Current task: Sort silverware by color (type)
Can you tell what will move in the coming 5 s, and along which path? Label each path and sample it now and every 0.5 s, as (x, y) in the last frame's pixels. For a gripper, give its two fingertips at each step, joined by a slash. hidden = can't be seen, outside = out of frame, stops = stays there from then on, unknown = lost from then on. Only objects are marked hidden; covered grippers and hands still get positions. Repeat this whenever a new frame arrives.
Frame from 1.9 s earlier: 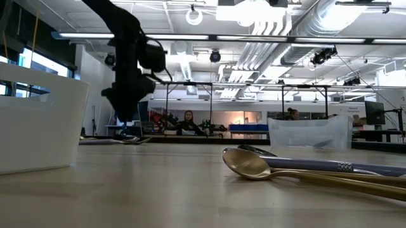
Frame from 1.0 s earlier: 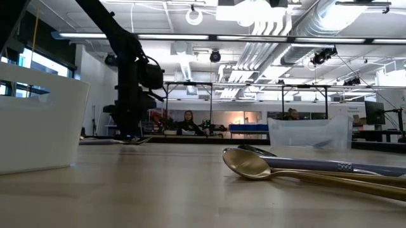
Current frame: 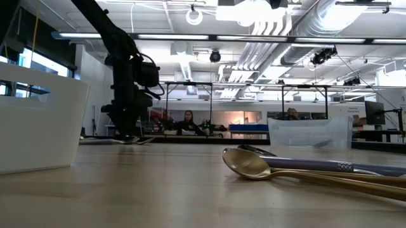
robot's left gripper: (125, 134)/(131, 134) (123, 139)/(130, 139) (122, 141)/(129, 141) (118, 146)/(125, 146) (118, 146)/(125, 146) (118, 146)/(124, 146) (118, 146)/(124, 146) (118, 146)/(124, 146) (118, 146)/(124, 146) (121, 146)/(124, 147) (122, 141)/(122, 141)

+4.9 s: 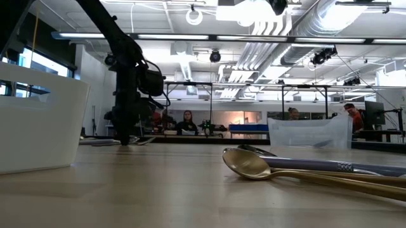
silver fork: (126, 143) (131, 125) (163, 44) (166, 6) (166, 7) (183, 9) (198, 12) (204, 12) (209, 13) (221, 15) (237, 19)
robot's left gripper: (124, 143)/(124, 143) (134, 122)/(134, 122) (165, 44)/(165, 44) outside outside outside (203, 4)/(203, 4) (212, 1)/(212, 1) (211, 2)/(211, 2) (210, 12)/(211, 7) (177, 0)/outside
robot's right gripper: outside outside (257, 4)/(257, 4) outside outside outside outside outside/(211, 7) outside outside (236, 5)/(236, 5)

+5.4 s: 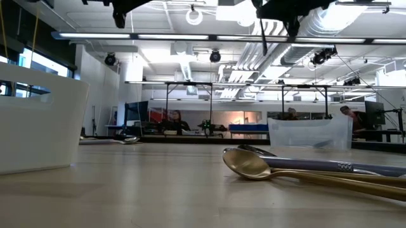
silver fork: (262, 29) (259, 23) (259, 23) (280, 52) (297, 92) (306, 123) (308, 130) (309, 137) (310, 141) stops
robot's right gripper: (257, 14)/(257, 14) (256, 6)/(256, 6) (256, 6)/(256, 6) (269, 40)/(269, 40) (298, 99)/(298, 99) (305, 131)/(305, 131) (305, 141)/(305, 140) (303, 141)/(305, 140) (303, 141)/(309, 140) (303, 141)/(309, 140) (295, 113)/(302, 114)

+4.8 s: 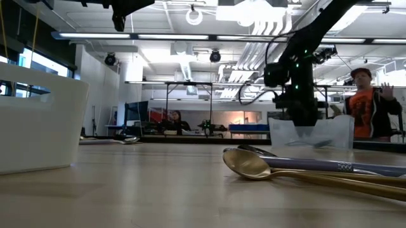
robot's right gripper: (300, 135)/(307, 134) (285, 63)/(290, 68) outside outside outside outside/(255, 8) outside outside outside outside outside

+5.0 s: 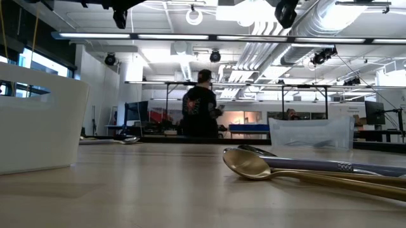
silver spoon with gray-purple handle: (311, 161) (311, 161) (311, 161) (312, 161) (313, 162) (314, 162) (314, 162) (315, 161) (311, 118) (300, 91) (263, 49)
robot's left gripper: outside outside outside outside outside outside outside outside outside outside (160, 3)/(160, 3)
robot's right gripper: outside (318, 41)/(318, 41) (313, 110)/(313, 110) (312, 145)/(314, 146) (306, 162)/(314, 164) (308, 163)/(315, 163) (310, 174)/(317, 172) (316, 173)/(316, 173) (304, 109)/(305, 109) (310, 112)/(310, 112) (246, 33)/(246, 33)

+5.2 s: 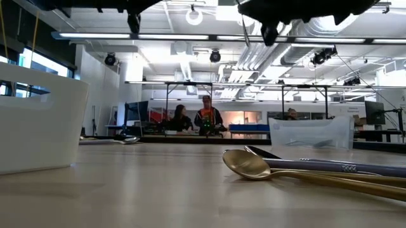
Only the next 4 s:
silver spoon with gray-purple handle: (243, 19) (239, 9) (239, 9) (239, 9) (239, 9) (239, 10) (240, 16) (276, 72) (307, 112)
robot's right gripper: (238, 10)/(238, 10) outside outside outside outside (236, 2)/(236, 2) (235, 7)/(235, 7) (270, 75)/(270, 75) (311, 113)/(311, 113)

